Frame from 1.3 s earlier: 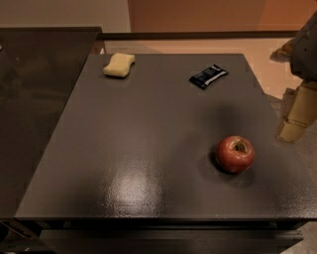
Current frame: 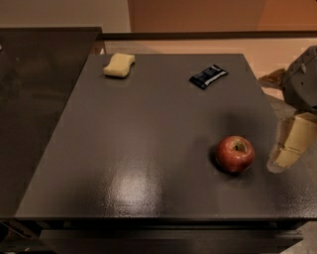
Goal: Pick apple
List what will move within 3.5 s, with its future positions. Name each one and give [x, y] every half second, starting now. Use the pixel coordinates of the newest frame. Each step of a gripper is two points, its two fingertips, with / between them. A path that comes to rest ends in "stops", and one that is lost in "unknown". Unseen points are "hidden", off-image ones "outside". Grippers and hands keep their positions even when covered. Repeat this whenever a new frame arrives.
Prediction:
red apple: [235, 154] [235, 154] [235, 154] [235, 154] [235, 155] [235, 156] [234, 151] [234, 136]
robot gripper: [256, 82]/[272, 171] [247, 95]/[266, 183] [238, 105]/[259, 193] [229, 114]/[252, 200] [225, 126]/[240, 189] [222, 137]/[230, 177] [221, 133]/[229, 171] [221, 117]/[228, 155]

